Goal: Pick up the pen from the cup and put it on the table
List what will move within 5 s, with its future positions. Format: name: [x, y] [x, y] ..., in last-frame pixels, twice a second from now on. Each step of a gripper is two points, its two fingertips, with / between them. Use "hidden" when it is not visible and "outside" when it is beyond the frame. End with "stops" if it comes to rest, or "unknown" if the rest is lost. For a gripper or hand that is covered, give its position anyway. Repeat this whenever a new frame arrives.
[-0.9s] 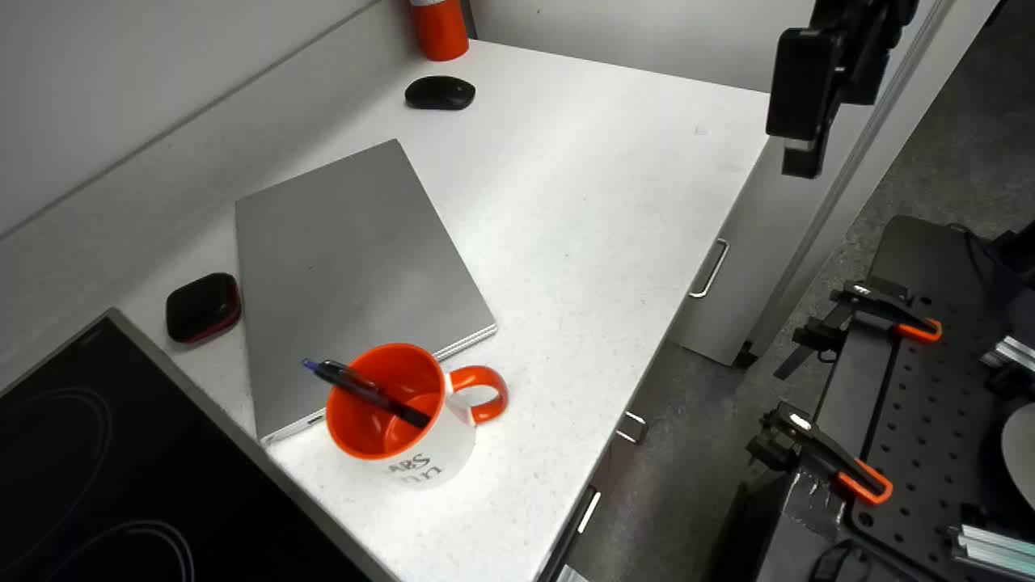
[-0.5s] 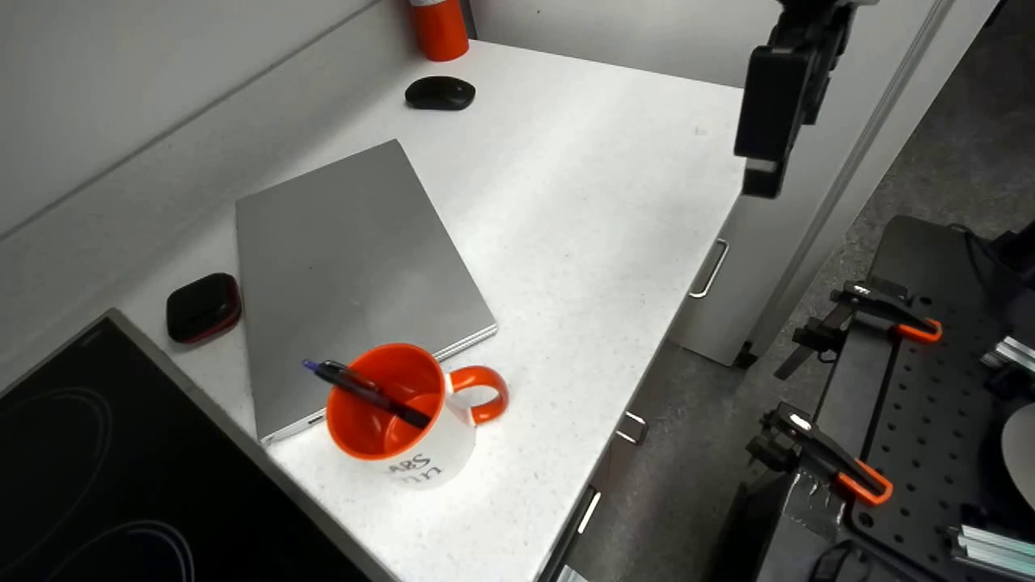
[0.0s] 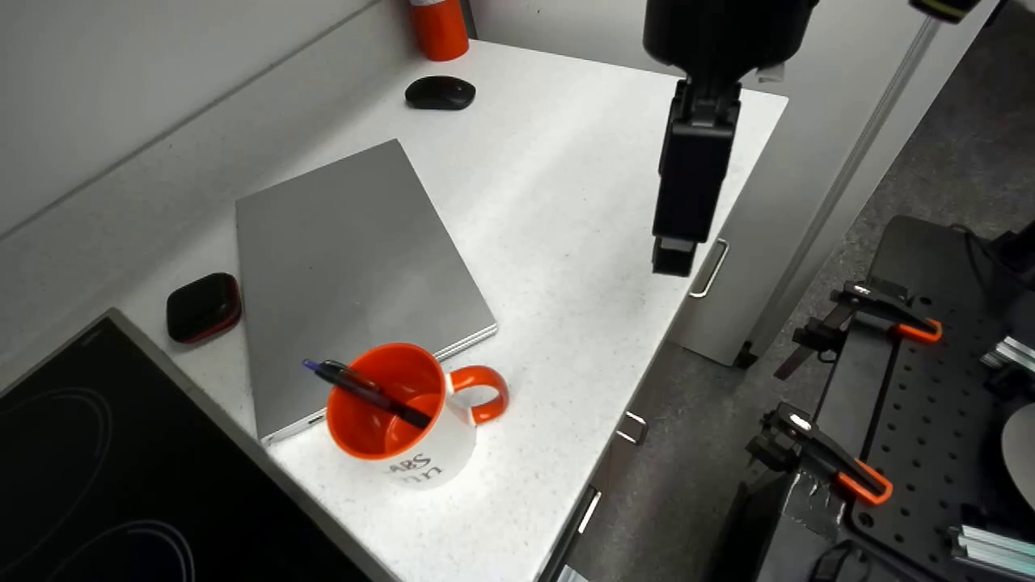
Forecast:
black pen: [372, 396] [372, 396] [372, 396] [372, 396] [372, 396] [372, 396] [372, 397] [372, 402] [364, 398] [340, 349] [373, 265]
gripper: [684, 191]/[671, 263] [671, 194]/[661, 266] [547, 222]/[525, 292] [420, 267]/[380, 346] [404, 280]/[363, 362] [370, 324]/[325, 427] [338, 339]/[297, 439] [318, 380]/[300, 429] [310, 384]/[305, 397] [238, 334]/[231, 349] [312, 198]/[306, 211]

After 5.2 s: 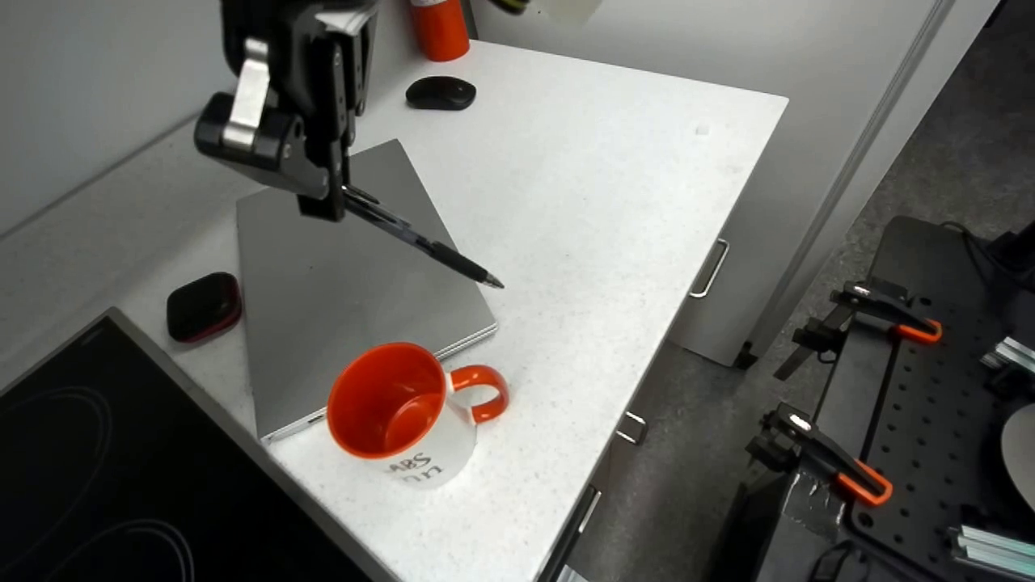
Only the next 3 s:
black pen: [414, 238] [420, 238] [516, 120] [569, 141] [584, 180] [587, 198] [582, 207]
gripper: [327, 195]/[321, 207] [332, 198]/[326, 210] [455, 77]/[450, 85] [523, 103]/[519, 110] [539, 152]/[534, 158] [538, 166]/[527, 182] [525, 120]/[492, 165]

